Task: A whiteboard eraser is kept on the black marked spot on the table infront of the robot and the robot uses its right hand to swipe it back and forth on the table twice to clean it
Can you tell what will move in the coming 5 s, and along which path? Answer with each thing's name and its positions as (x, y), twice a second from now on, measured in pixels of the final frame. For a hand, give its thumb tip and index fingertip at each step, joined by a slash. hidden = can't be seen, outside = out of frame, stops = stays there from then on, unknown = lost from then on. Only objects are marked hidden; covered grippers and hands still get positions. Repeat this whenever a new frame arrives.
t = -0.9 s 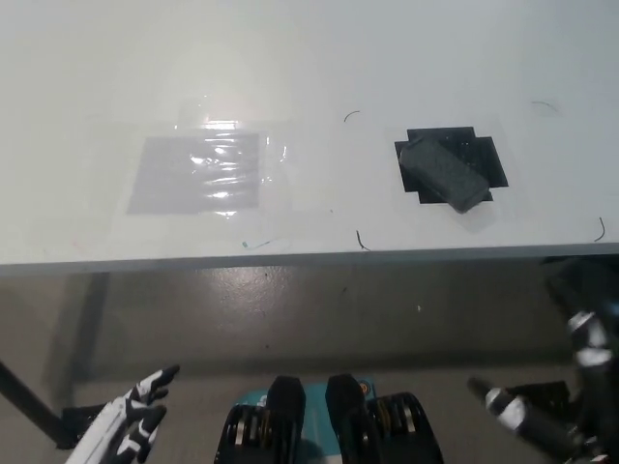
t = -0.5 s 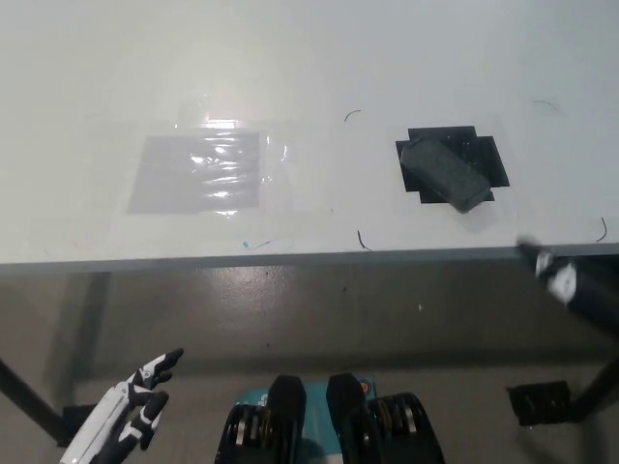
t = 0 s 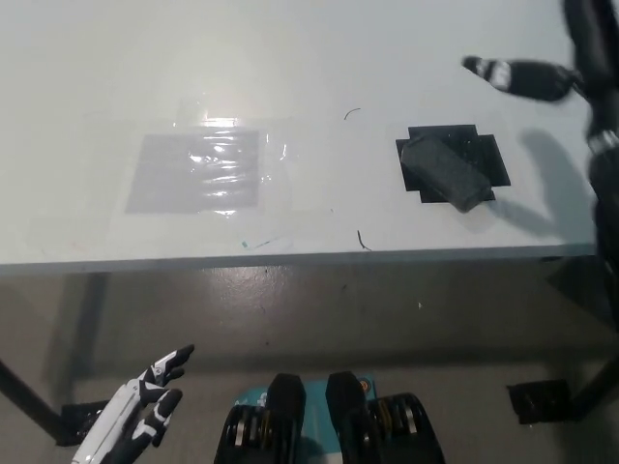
dark grey whiteboard eraser: (445, 173) (445, 173) (445, 173) (445, 173) (442, 172) (430, 172) (429, 172) (429, 172) (420, 177) (431, 177) (437, 176)
left white robot hand: (178, 392)/(192, 347) (183, 401)/(191, 356) (184, 422)/(188, 373) (183, 426)/(186, 376) (187, 431)/(187, 379) (193, 434)/(186, 380) (194, 435)/(187, 380) (194, 434)/(186, 380) (196, 432)/(187, 377) stops
right black robot hand: (465, 62)/(561, 0) (406, 133)/(429, 37) (399, 170)/(411, 90) (449, 177)/(458, 95) (455, 176)/(467, 107) (427, 160)/(440, 98) (420, 132)/(433, 69) (399, 184)/(415, 115) (394, 207)/(401, 135) (404, 191)/(425, 130) (408, 179)/(437, 125)

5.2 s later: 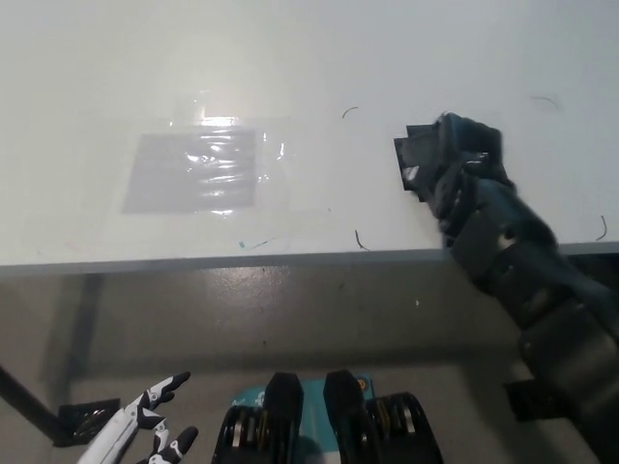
dark grey whiteboard eraser: (436, 175) (249, 215) (297, 195) (521, 170) hidden (530, 173) (439, 175) (454, 173) stops
right black robot hand: (407, 177)/(436, 124) (224, 226)/(246, 171) (274, 208)/(291, 152) (489, 174)/(518, 124) outside (497, 174)/(533, 120) (414, 178)/(447, 121) (430, 172)/(465, 111) (407, 100)/(458, 35) (407, 61)/(479, 0) (449, 315)/(506, 234)

